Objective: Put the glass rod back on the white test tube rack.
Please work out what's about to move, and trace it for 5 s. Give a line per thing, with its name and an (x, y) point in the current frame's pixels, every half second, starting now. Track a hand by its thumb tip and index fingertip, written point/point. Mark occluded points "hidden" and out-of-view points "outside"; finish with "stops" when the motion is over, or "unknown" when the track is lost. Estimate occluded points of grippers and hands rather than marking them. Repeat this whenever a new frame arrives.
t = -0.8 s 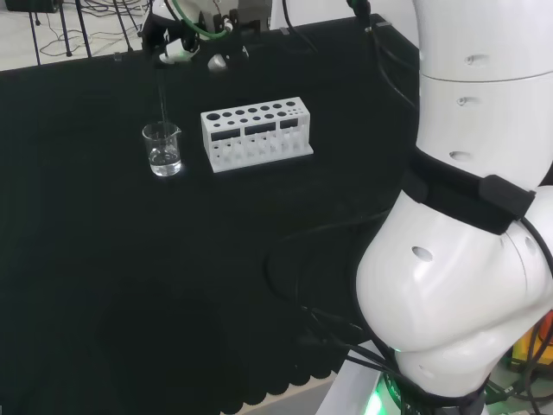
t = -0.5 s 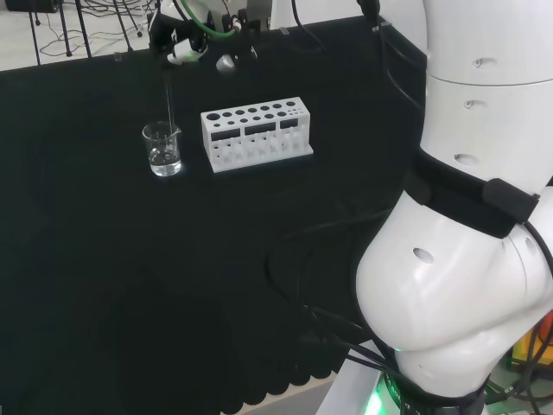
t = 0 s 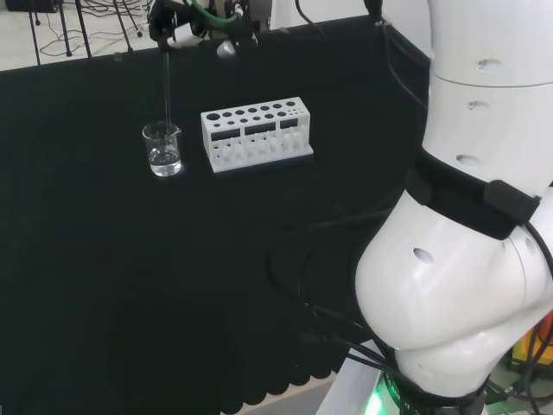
clear glass rod: (168, 92) (175, 62) (217, 41) (244, 38) (251, 44) (252, 54) (256, 66) (254, 75) (252, 83) (252, 90) (251, 91)
black and white robot hand: (167, 46)/(158, 35) (175, 19)/(166, 10) outside outside outside (254, 14)/(247, 5) (257, 25)/(250, 14) (255, 34)/(247, 23) (252, 43)/(245, 32) (253, 51)/(245, 38) (251, 52)/(243, 39)

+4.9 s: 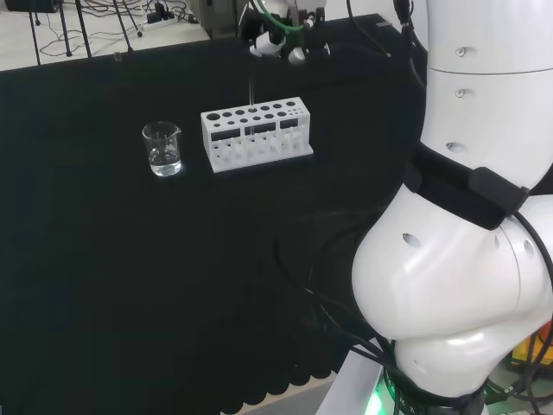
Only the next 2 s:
black and white robot hand: (251, 53)/(244, 39) (248, 51)/(242, 38) (247, 55)/(241, 41) (247, 61)/(233, 35) (250, 60)/(232, 25)

